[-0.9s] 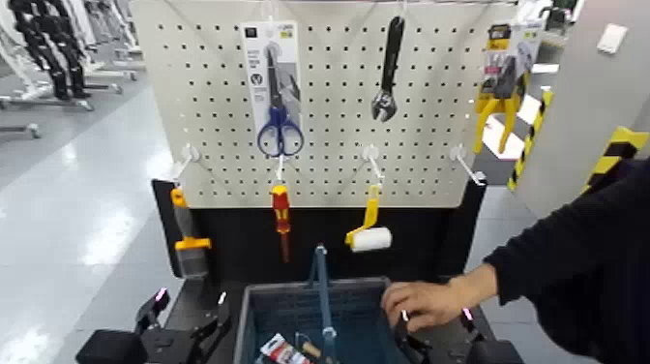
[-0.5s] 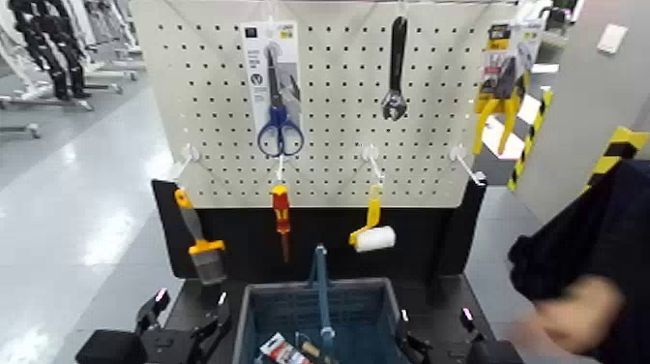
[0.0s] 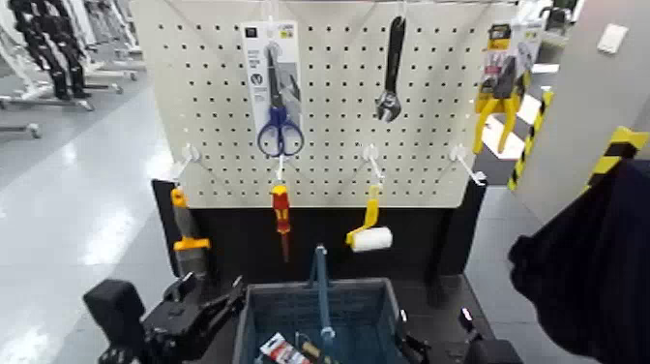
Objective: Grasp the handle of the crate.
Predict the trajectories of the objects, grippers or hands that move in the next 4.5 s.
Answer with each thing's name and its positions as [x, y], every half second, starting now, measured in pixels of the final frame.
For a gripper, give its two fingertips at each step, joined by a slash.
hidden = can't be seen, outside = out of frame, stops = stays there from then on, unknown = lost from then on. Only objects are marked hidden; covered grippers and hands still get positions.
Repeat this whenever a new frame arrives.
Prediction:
left gripper: [191, 275]/[241, 278] [226, 277]/[265, 277] [260, 279]/[289, 276] [280, 279]/[305, 276] [290, 278]/[316, 276] [302, 285]/[327, 282] [313, 293]/[337, 290] [316, 296]/[340, 293] [316, 307]/[341, 305] [315, 316]/[340, 315]

